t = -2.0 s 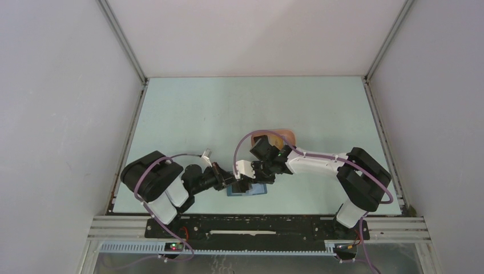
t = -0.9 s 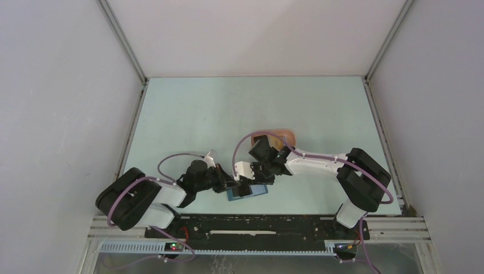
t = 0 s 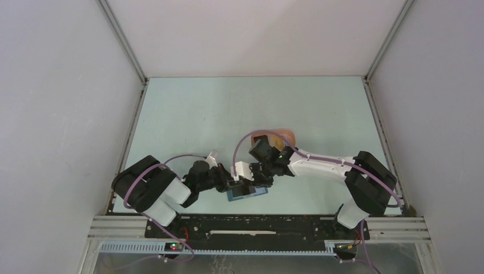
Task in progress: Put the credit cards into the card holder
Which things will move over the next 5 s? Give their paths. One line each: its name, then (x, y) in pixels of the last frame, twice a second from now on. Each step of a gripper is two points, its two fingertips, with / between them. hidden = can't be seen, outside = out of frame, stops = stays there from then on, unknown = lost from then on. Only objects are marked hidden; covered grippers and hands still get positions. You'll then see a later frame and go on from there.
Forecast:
blue card holder: (247, 191) (247, 191) (247, 190) (247, 189) (246, 185) stops
black card: (244, 190) hidden hidden hidden (250, 181) stops
robot's left gripper: (243, 182)/(243, 182) (244, 182)/(244, 182) (245, 182)/(245, 181) (245, 181)/(247, 180) (245, 181)/(248, 178) (239, 181)/(243, 179) (240, 179)/(242, 179) (243, 177)/(244, 177) (245, 175)/(246, 174) (245, 172)/(250, 170) (240, 173)/(246, 171)
robot's right gripper: (257, 187)/(256, 183) (237, 196)/(237, 196) (240, 192)/(240, 192) (247, 188)/(247, 188) (254, 183)/(254, 183) (256, 175)/(257, 170) (257, 176)/(260, 173) (258, 174)/(261, 172) (258, 173)/(260, 172) (256, 173)/(258, 173) (255, 175)/(255, 175)

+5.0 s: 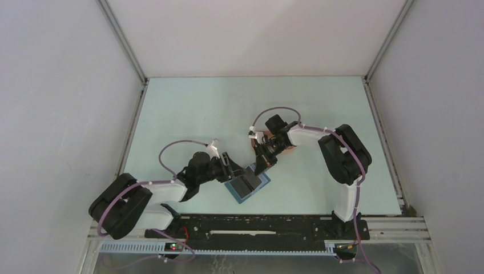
blue card holder: (247, 182) (260, 172) stops
black card: (252, 179) (262, 169) (261, 169) (253, 172) stops
robot's left gripper: (240, 173)/(246, 171) (240, 173)/(247, 171) (241, 174)/(248, 172) (241, 169)/(247, 167) (238, 165)/(244, 164) (217, 143)/(231, 147) (224, 143)/(239, 146) (236, 142)/(247, 141) (244, 141)/(251, 140) (248, 144)/(251, 144) (247, 144)/(250, 144)
robot's right gripper: (255, 174)/(255, 174) (267, 165)/(267, 165) (264, 168)/(265, 167) (257, 170)/(259, 170) (254, 170)/(257, 168) (267, 137)/(277, 122) (264, 134)/(275, 131) (259, 137)/(269, 138) (257, 139)/(267, 140) (254, 139)/(263, 141) (255, 138)/(262, 140)

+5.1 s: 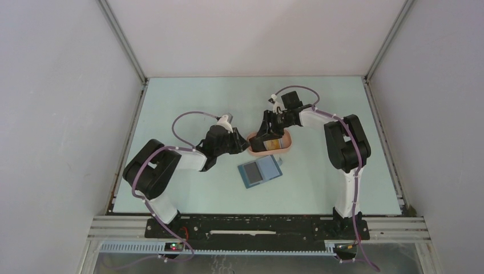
robot's right gripper: (256, 138)/(262, 140) (254, 137)/(258, 138) (252, 144)/(255, 145) (254, 146)/(258, 147) (258, 143)/(261, 145) (261, 144)/(262, 145) (263, 143)/(263, 144) (265, 144)/(265, 144) (266, 144)/(266, 144) (270, 141)/(270, 141) (278, 135)/(278, 135)

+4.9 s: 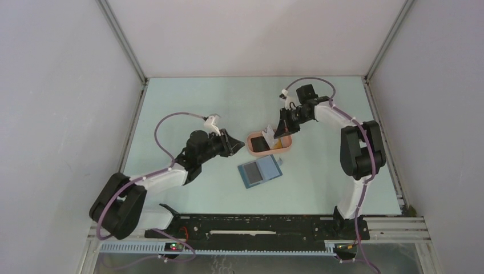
silver-white card: (270, 136) (271, 141) (267, 159) (267, 164) (266, 169) stops
robot's left gripper: (241, 143)/(243, 143) (234, 156)/(239, 157) (234, 167)/(240, 169) (234, 171)/(240, 172) (236, 174)/(240, 174) (239, 174)/(244, 174) (241, 175)/(245, 175) stops
robot's right gripper: (276, 137)/(276, 137) (279, 142)/(279, 142) (272, 163)/(272, 163) (271, 171)/(271, 171) (272, 171)/(272, 171) (272, 170)/(272, 170) stops

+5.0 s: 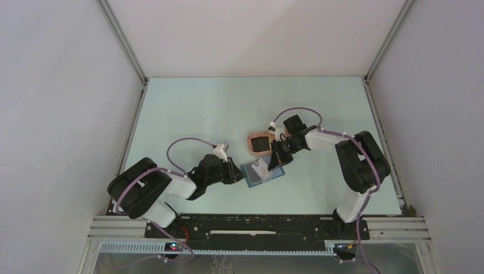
silver-white card: (262, 170) (262, 170) (262, 170) (259, 171) (255, 173) stops
robot's left gripper: (244, 175)/(245, 175) (245, 175)/(246, 175) (245, 175)/(246, 175) (245, 175)/(246, 175) (245, 175)/(246, 175) (245, 175)/(246, 175) (245, 176)/(246, 176) (238, 163)/(244, 164) (221, 148)/(237, 154) (232, 145)/(248, 148) (242, 148)/(253, 147)
robot's right gripper: (269, 169)/(269, 169) (269, 169)/(269, 169) (268, 169)/(268, 169) (265, 171)/(265, 171) (260, 175)/(261, 175) (259, 177)/(264, 175) (257, 182)/(263, 178) (264, 171)/(269, 161) (268, 136)/(274, 127) (260, 137)/(268, 135) (259, 139)/(268, 138)

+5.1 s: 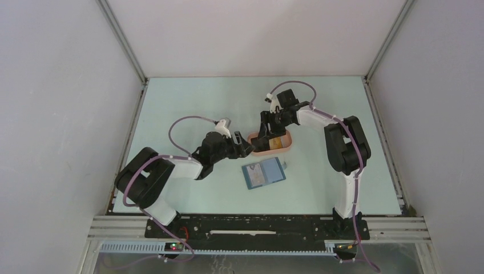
robot's right gripper: (259, 139)/(268, 138) (263, 138)/(273, 136) (267, 136)/(279, 134) (268, 140)/(281, 137) (266, 141)/(280, 139) (267, 139)/(278, 140) (269, 138)/(278, 139) (265, 138)/(273, 140) (266, 142)/(273, 144) (269, 140)/(274, 143) (273, 139)/(278, 141)

